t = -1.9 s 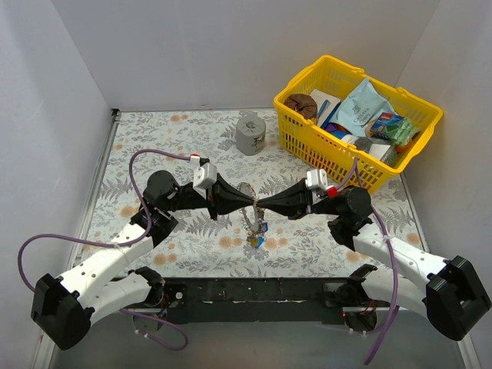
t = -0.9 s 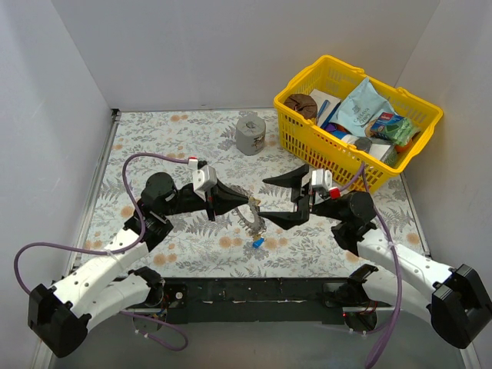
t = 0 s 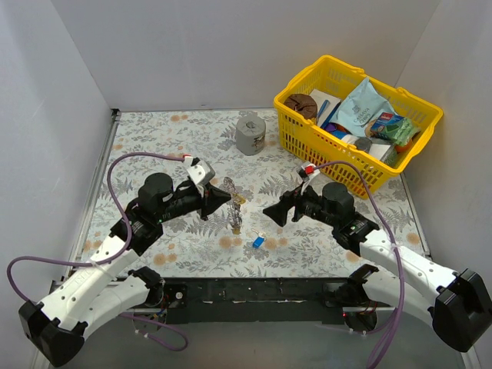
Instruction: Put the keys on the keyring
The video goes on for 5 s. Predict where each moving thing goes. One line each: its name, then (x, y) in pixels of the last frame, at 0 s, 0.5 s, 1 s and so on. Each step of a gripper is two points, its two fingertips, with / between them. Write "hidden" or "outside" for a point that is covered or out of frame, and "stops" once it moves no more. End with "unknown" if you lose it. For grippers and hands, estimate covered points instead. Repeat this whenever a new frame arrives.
large metal keyring with tagged keys: (233, 204) (240, 214) (230, 219) (226, 220) (235, 228) (237, 228) (235, 227) (229, 230) (230, 229) stops
robot's left gripper: (230, 195)/(231, 197) (236, 204)/(237, 205) (228, 206)/(229, 207) (227, 213)/(228, 214) (229, 216)/(230, 217) (229, 215)/(230, 216) (228, 215)/(229, 217) (226, 218)/(227, 219) (225, 219)/(226, 220) (227, 220)/(228, 221) (229, 221)/(230, 222)
robot's right gripper: (264, 209)/(279, 198) (269, 222)/(287, 215) (276, 238)/(292, 234) (278, 240)/(291, 238) (271, 237)/(283, 235) (265, 236)/(274, 234) (263, 236)/(268, 236) (262, 238)/(262, 238) (264, 231)/(264, 231) (259, 227)/(259, 227) (255, 234)/(255, 234)

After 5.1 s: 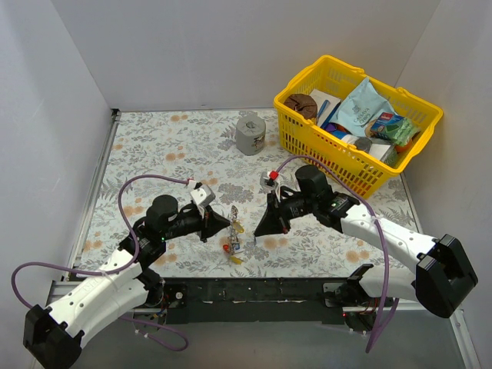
key with blue tag: (254, 239) (244, 232) (238, 228) (238, 228) (238, 230) stops
robot's right gripper: (254, 233)/(254, 233) (243, 225)/(243, 225) (238, 221)/(238, 221) (236, 222)/(236, 222) (235, 223)/(235, 223) (235, 223)/(235, 223) (235, 224)/(235, 224) stops

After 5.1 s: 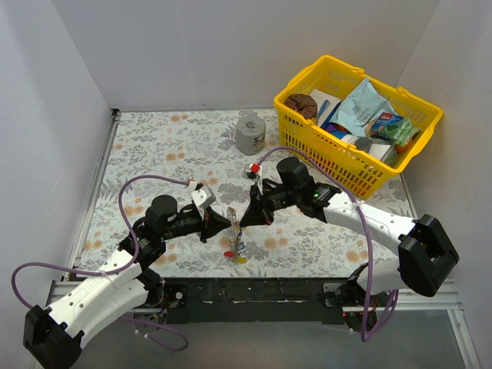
key with blue tag: (240, 232) (239, 230) (238, 229) (239, 231) (237, 230) (237, 231) (239, 234) (240, 240) (242, 246) (245, 249) (246, 250)
robot's right gripper: (239, 224)/(239, 224) (236, 220)/(236, 220) (236, 221)/(236, 221) (235, 221)/(235, 221) (236, 222)/(236, 222) (235, 224)/(235, 224) (235, 226)/(236, 223) (241, 228)/(244, 208) (243, 231)/(244, 211) (239, 233)/(237, 221) (237, 232)/(236, 224)

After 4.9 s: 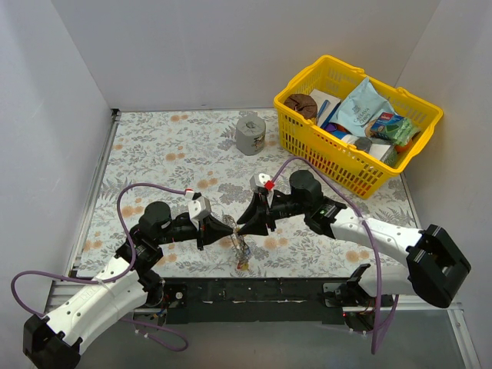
large metal keyring with tagged keys: (237, 239) (237, 238) (238, 237) (243, 238) (246, 240) (247, 241) (248, 241) (249, 242) (250, 242) (248, 241) (245, 237)
key with blue tag: (246, 251) (245, 247) (244, 244) (247, 244) (253, 242) (254, 243) (254, 246) (254, 247) (256, 243) (252, 251) (254, 249)
robot's left gripper: (233, 230)/(233, 231) (233, 230)/(233, 232) (232, 229)/(233, 231) (235, 215)/(238, 228) (242, 221)/(244, 231) (248, 223)/(248, 228) (250, 223)/(251, 229) (250, 228)/(250, 230) (251, 229)/(251, 231) (245, 227)/(246, 229) (243, 225)/(244, 226)
robot's right gripper: (237, 232)/(236, 223) (236, 231)/(236, 230) (236, 228)/(236, 228) (242, 227)/(242, 227) (250, 232)/(250, 232) (251, 231)/(251, 231) (251, 231)/(251, 231) (251, 231)/(251, 231) (252, 231)/(252, 231) (249, 230)/(249, 221) (249, 230)/(250, 215)

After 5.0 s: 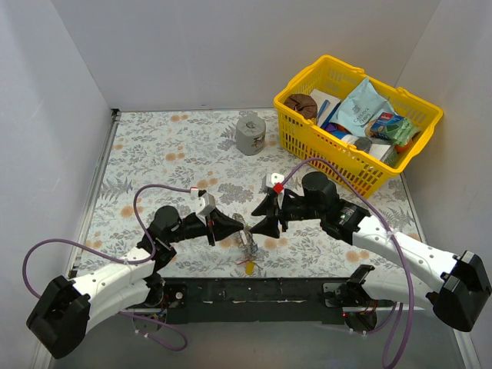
large metal keyring with tagged keys: (245, 237) (244, 235) (245, 236) (247, 238) (249, 242) (251, 245) (251, 245) (250, 244) (249, 239) (248, 234) (247, 233)
key with blue tag: (254, 249) (254, 248) (253, 250) (252, 252) (251, 256) (253, 259) (255, 259) (254, 258) (252, 255) (252, 251) (251, 250)
robot's left gripper: (243, 225)/(244, 226) (243, 224)/(244, 226) (243, 225)/(244, 227) (243, 226)/(244, 228) (247, 212)/(248, 227) (250, 222)/(250, 234) (253, 228)/(252, 235) (254, 230)/(254, 232) (251, 223)/(251, 225) (246, 219)/(246, 221) (245, 217)/(245, 219)
robot's right gripper: (249, 230)/(251, 215) (246, 232)/(246, 221) (245, 232)/(245, 226) (244, 230)/(244, 230) (248, 229)/(248, 229) (252, 237)/(252, 237) (252, 235)/(252, 235) (253, 234)/(253, 234) (250, 237)/(251, 224) (252, 223)/(252, 208) (251, 223)/(251, 218)

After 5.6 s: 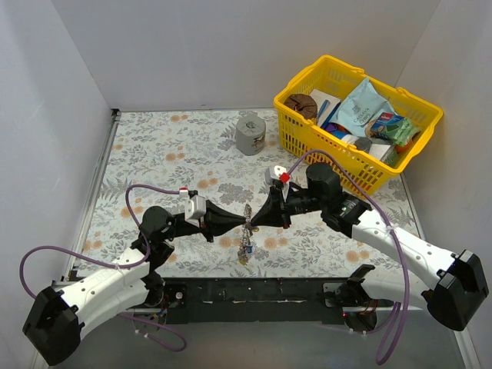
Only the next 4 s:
large metal keyring with tagged keys: (246, 231) (246, 231) (247, 231) (247, 231) (245, 231) (244, 231) (245, 230) (252, 233) (258, 237)
key with blue tag: (249, 249) (250, 248) (252, 247) (253, 247) (251, 248) (251, 247) (250, 243) (257, 235) (263, 237)
robot's left gripper: (245, 218)/(246, 220) (246, 218)/(246, 220) (246, 218)/(247, 220) (246, 217)/(247, 219) (246, 218)/(247, 220) (247, 218)/(247, 220) (247, 218)/(247, 220) (248, 206)/(249, 223) (253, 217)/(253, 230)
robot's right gripper: (250, 222)/(250, 222) (250, 225)/(250, 225) (255, 226)/(255, 213) (252, 225)/(252, 215) (249, 224)/(248, 217) (248, 224)/(248, 224) (248, 224)/(248, 224) (253, 224)/(253, 224) (259, 227)/(259, 227)

